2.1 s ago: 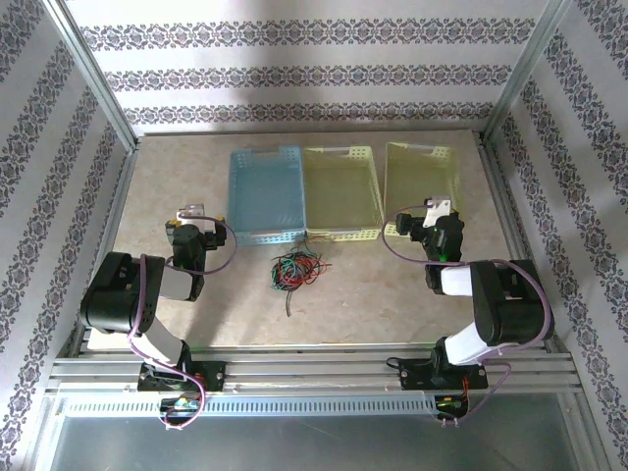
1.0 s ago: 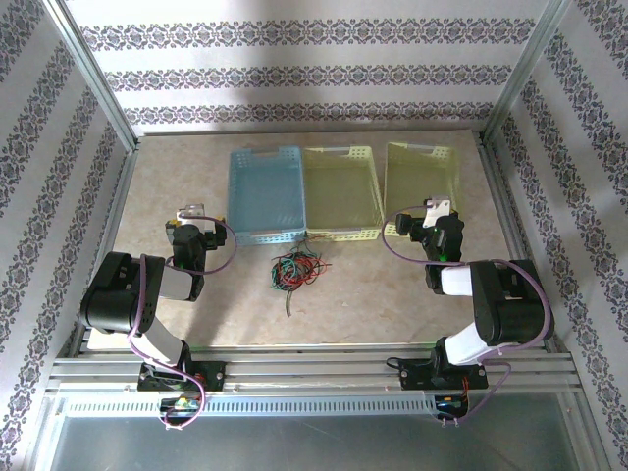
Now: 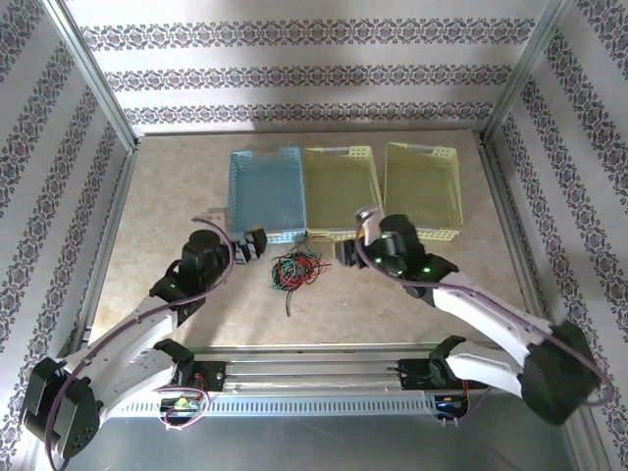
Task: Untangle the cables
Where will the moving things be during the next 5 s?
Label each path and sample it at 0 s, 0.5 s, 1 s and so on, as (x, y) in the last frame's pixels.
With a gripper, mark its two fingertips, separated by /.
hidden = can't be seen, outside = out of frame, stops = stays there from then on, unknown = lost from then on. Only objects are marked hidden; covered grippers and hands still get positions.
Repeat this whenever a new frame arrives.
red cable: (307, 260) (307, 260) (307, 260) (313, 254) (352, 225) (445, 181) (454, 172) (424, 191) (416, 205) (421, 206) (421, 206)
robot's left gripper: (226, 229)/(259, 229) (267, 264)/(293, 268) (267, 272)/(292, 276) (281, 269)/(283, 269) (281, 267)/(282, 268) (281, 267)/(283, 267) (286, 270)/(287, 271) (290, 272)/(291, 272) stops
robot's right gripper: (338, 242)/(357, 234) (317, 270)/(327, 267) (320, 266)/(325, 264) (329, 257)/(329, 257) (381, 222)/(381, 222) (463, 190)/(463, 190) (483, 163)/(484, 163) (440, 192)/(440, 192) (429, 197)/(445, 208) (328, 261)/(340, 259) (323, 277)/(333, 276)

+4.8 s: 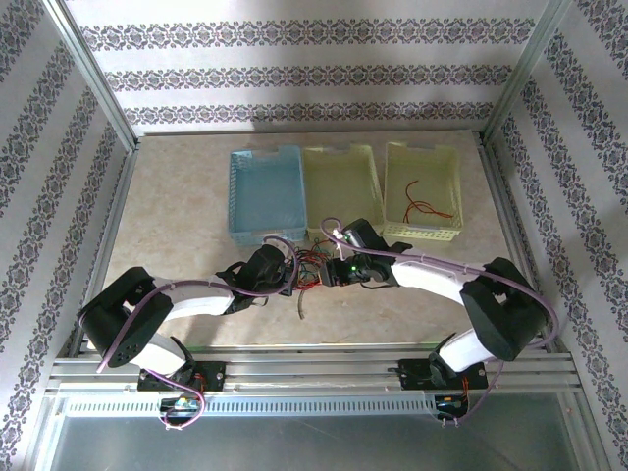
red cable: (310, 271) (313, 271) (316, 269) (314, 269) (317, 269) (344, 260) (403, 229) (442, 182) (424, 190) (415, 203) (415, 206)
green cable: (298, 268) (300, 268) (302, 267) (302, 267) (303, 266) (307, 264) (309, 265) (310, 268) (312, 270) stops
robot's right gripper: (322, 277)/(333, 275) (326, 269)/(339, 268) (338, 266)/(349, 265) (322, 271)/(332, 270) (328, 270)/(329, 270) (373, 250)/(373, 250) (452, 228)/(452, 229) (473, 175)/(473, 175) (448, 174)/(448, 174) (428, 192)/(445, 202) (341, 260)/(356, 259)

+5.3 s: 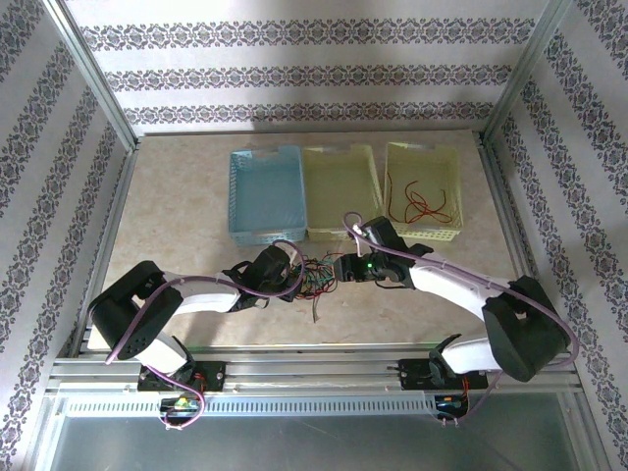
long red cable: (314, 279) (314, 279) (315, 278) (328, 266) (359, 246) (388, 229) (407, 229) (474, 210) (510, 163) (477, 127) (439, 174)
green cable: (313, 273) (313, 273) (314, 273) (317, 273) (321, 273) (324, 273) stops
black cable: (315, 278) (315, 278) (315, 278) (317, 280) (319, 281) (320, 283) (319, 284) (323, 284) stops
robot's right gripper: (336, 271)/(350, 270) (331, 266)/(343, 266) (333, 268)/(334, 268) (359, 239)/(359, 239) (443, 195)/(443, 195) (474, 169)/(474, 169) (522, 167)/(522, 167) (573, 149)/(573, 149) (607, 76)/(607, 76) (557, 4)/(557, 4) (451, 104)/(451, 104)

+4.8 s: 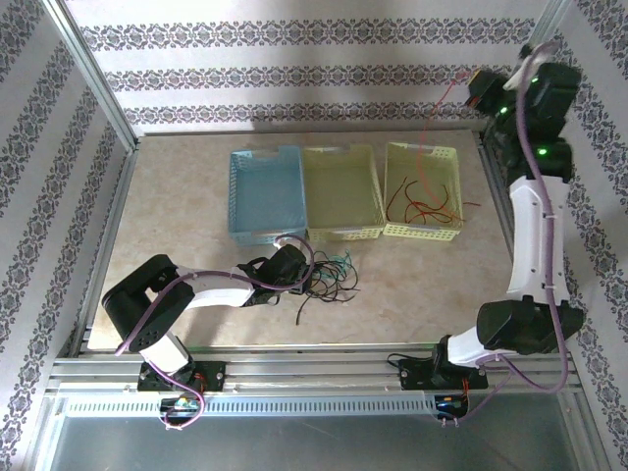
red cable: (421, 206) (421, 206) (421, 206) (421, 206) (421, 206) (421, 206) (421, 206) (421, 206) (420, 207) (417, 196) (416, 188)
red cable: (416, 206) (416, 206) (416, 206) (416, 206) (416, 206) (416, 206) (416, 206) (416, 206) (415, 207) (412, 196) (411, 187)
long red cable: (440, 161) (434, 154) (424, 88) (426, 137) (415, 175) (412, 188) (409, 202) (408, 208) (408, 209) (411, 204) (414, 200)
robot's right gripper: (477, 75)/(477, 75) (461, 88)/(461, 88) outside (475, 12)/(476, 12) (446, 68)/(446, 68) (417, 143)/(417, 143) (413, 187)/(424, 190) (406, 186)/(426, 193) (400, 214)/(419, 219) (406, 197)/(406, 197) (409, 174)/(425, 181)

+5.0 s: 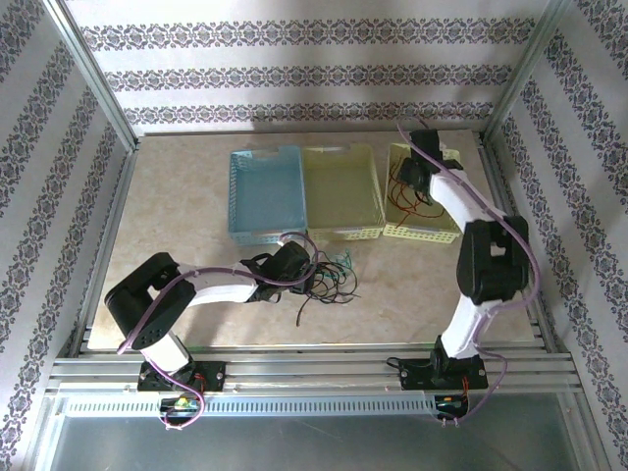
green cable: (328, 271) (320, 271) (317, 271) (318, 269) (327, 262) (337, 261) (355, 260) (346, 261) (346, 262) (348, 265) (351, 264)
black cable: (327, 284) (319, 286) (317, 287) (313, 288) (319, 277) (329, 272) (339, 274) (339, 274) (341, 274) (341, 275) (338, 270)
robot's left gripper: (288, 273)/(306, 277) (276, 277)/(294, 282) (274, 278)/(292, 282) (277, 278)/(289, 281) (287, 274)/(287, 274) (288, 274)/(288, 274) (272, 279)/(276, 280) (302, 250)/(320, 263) (345, 254)/(355, 263) (351, 258)/(351, 258) (290, 247)/(290, 247)
robot's right gripper: (408, 173)/(425, 180) (355, 228)/(373, 228) (330, 261)/(343, 259) (336, 256)/(337, 256) (367, 235)/(367, 235) (415, 232)/(415, 232) (443, 247)/(443, 247) (413, 244)/(413, 244) (412, 245)/(412, 245) (419, 250)/(419, 250) (443, 258)/(443, 258)

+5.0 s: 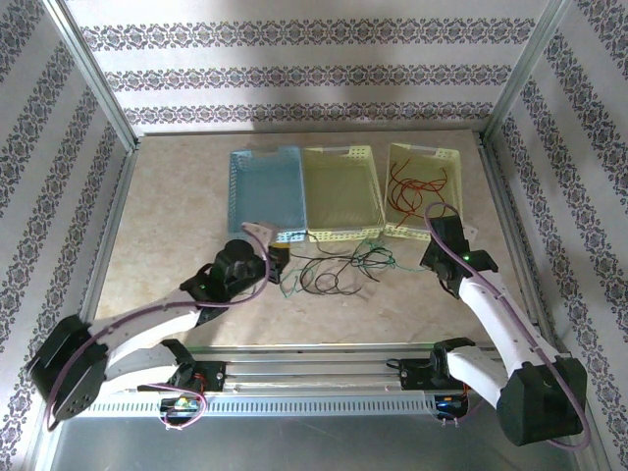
black cable: (338, 270) (334, 271) (337, 271) (337, 271) (341, 273) (350, 276) (351, 275) (351, 274) (346, 273) (337, 271) (332, 270)
robot's left gripper: (289, 247)/(289, 247) (257, 260)/(275, 265) (283, 283)/(302, 295) (343, 259)/(359, 277) (355, 266)/(355, 266) (317, 271)/(317, 271) (338, 257)/(351, 270) (388, 274)/(394, 288) (375, 280)/(375, 280) (369, 269)/(369, 269) (310, 243)/(310, 243)
robot's right gripper: (444, 258)/(444, 258) (428, 258)/(428, 258) (424, 255)/(424, 255) (418, 252)/(418, 252) (424, 250)/(424, 250) (462, 245)/(462, 245) (432, 245)/(432, 245) (428, 246)/(428, 246) (443, 238)/(443, 238) (443, 245)/(443, 245) (458, 254)/(458, 254)

